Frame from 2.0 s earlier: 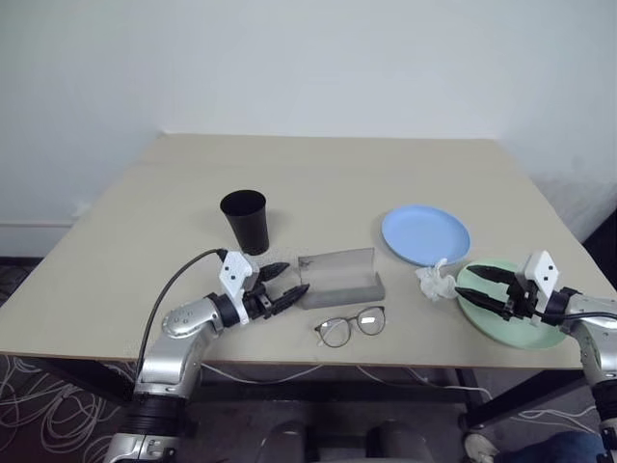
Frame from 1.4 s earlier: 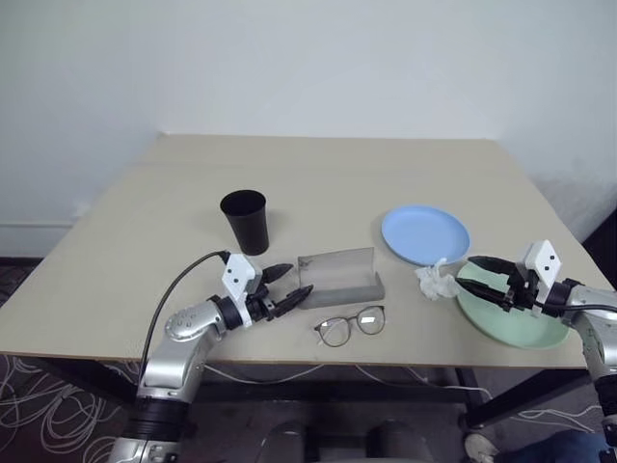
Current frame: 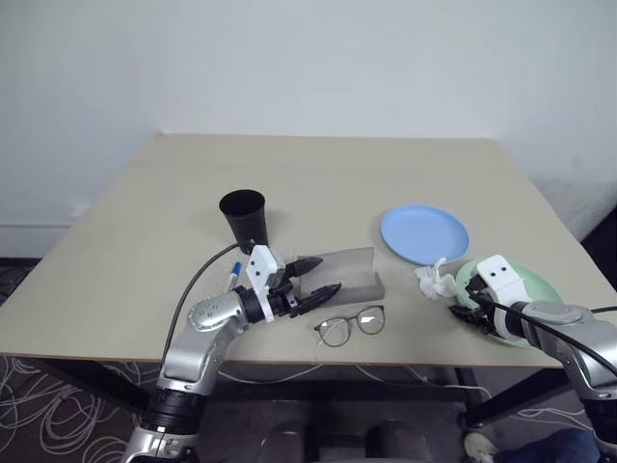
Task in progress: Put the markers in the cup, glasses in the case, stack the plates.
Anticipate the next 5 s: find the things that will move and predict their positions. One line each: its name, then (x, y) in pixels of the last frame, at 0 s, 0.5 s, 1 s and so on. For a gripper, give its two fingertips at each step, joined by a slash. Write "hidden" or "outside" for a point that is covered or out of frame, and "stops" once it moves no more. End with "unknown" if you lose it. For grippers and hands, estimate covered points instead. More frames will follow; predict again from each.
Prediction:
green plate: (512, 304) (493, 275) (469, 240) (444, 205) (427, 215) (420, 229) stops
crumpled white tissue: (435, 282) (435, 282) (435, 282) (435, 282) (435, 282) (435, 282) (435, 282) (435, 282) (422, 276) (417, 239) (420, 234)
left gripper: (323, 259)/(341, 285) (327, 259)/(345, 284) (328, 255)/(346, 280) (329, 252)/(347, 277) (327, 250)/(346, 274) (325, 249)/(344, 273) (325, 249)/(345, 273) (328, 246)/(347, 271) (327, 246)/(347, 271) (327, 250)/(346, 275) (324, 254)/(342, 281)
right gripper: (466, 287)/(448, 308) (453, 271)/(443, 285) (437, 249)/(430, 259) (421, 227)/(417, 232) (412, 237)/(410, 243) (409, 220)/(400, 243) (437, 254)/(426, 275) (448, 276)/(439, 287) (438, 269)/(436, 272) (430, 227)/(428, 230) (436, 216)/(426, 235)

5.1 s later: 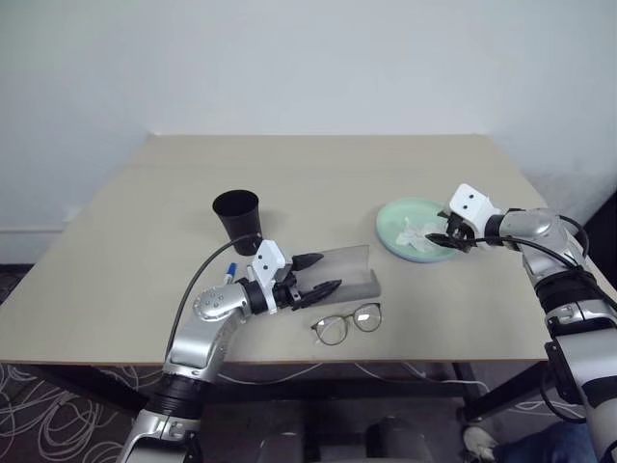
eyeglasses: (349, 325) (349, 325) (349, 325) (350, 325) (353, 325) (350, 312) (337, 280) (327, 255) (337, 269) (337, 280) (335, 281)
left gripper: (324, 255)/(341, 282) (337, 285)/(342, 316) (349, 300)/(347, 331) (353, 305)/(351, 330) (354, 313)/(354, 323) (350, 304)/(351, 308) (336, 273)/(336, 278) (327, 250)/(328, 255) (338, 266)/(338, 270) (341, 271)/(341, 277) (352, 232)/(354, 246)
right gripper: (437, 214)/(425, 236) (395, 248)/(389, 275) (382, 258)/(376, 286) (381, 255)/(373, 281) (382, 254)/(373, 280) (387, 251)/(378, 278) (398, 246)/(388, 271) (401, 250)/(391, 274) (397, 253)/(387, 278) stops

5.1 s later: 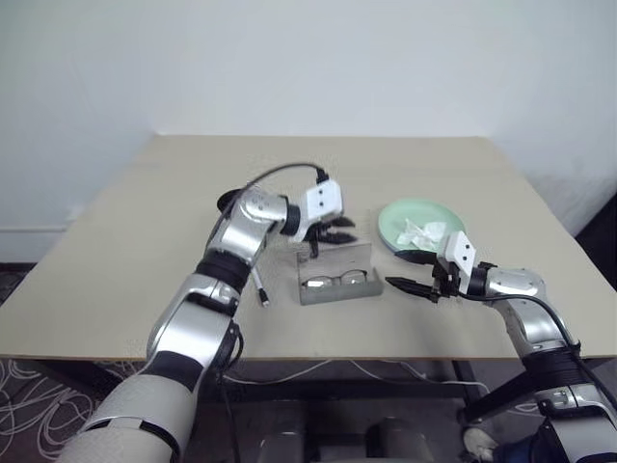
black-capped white marker: (258, 285) (258, 285) (258, 285) (258, 285) (258, 285) hidden hidden hidden hidden (250, 161) hidden
left gripper: (355, 225)/(357, 239) (328, 230)/(329, 233) (327, 263)/(327, 267) (315, 271)/(316, 275) (272, 253)/(276, 255) (255, 257)/(260, 259) (254, 264)/(259, 265) (259, 266)/(264, 267) (269, 212)/(275, 215) (251, 147)/(258, 150) (224, 144)/(255, 154)
right gripper: (394, 254)/(385, 279) (391, 250)/(382, 276) (390, 247)/(381, 274) (389, 245)/(381, 272) (388, 246)/(379, 273) (388, 248)/(380, 275) (388, 249)/(380, 275) (389, 249)/(380, 275) (389, 244)/(379, 270) (390, 238)/(379, 263) (391, 235)/(380, 260)

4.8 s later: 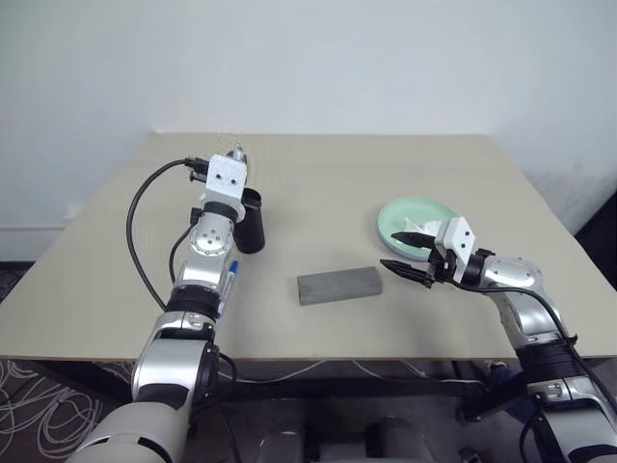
black-capped white marker: (237, 166) hidden (247, 221) (247, 221) (247, 221) (247, 221) hidden (247, 221) hidden hidden hidden
blue-capped white marker: (226, 289) (226, 289) (226, 289) (225, 289) (222, 289) (239, 261) (256, 202) (228, 156) hidden (243, 220) (247, 218)
left gripper: (235, 150)/(244, 152) (225, 153)/(265, 169) (230, 193)/(268, 210) (201, 253)/(239, 260) (210, 270)/(239, 274) (247, 243)/(254, 247) (264, 184)/(273, 188) (227, 139)/(236, 142) (226, 147)/(253, 155) (252, 172)/(274, 184) (258, 250)/(275, 264)
right gripper: (390, 235)/(380, 260) (390, 234)/(379, 259) (388, 233)/(377, 259) (387, 234)/(376, 259) (387, 234)/(376, 259) (386, 234)/(375, 259) (385, 233)/(374, 259) (385, 232)/(373, 258) (386, 231)/(374, 257) (384, 237)/(374, 262) (412, 258)/(403, 280)

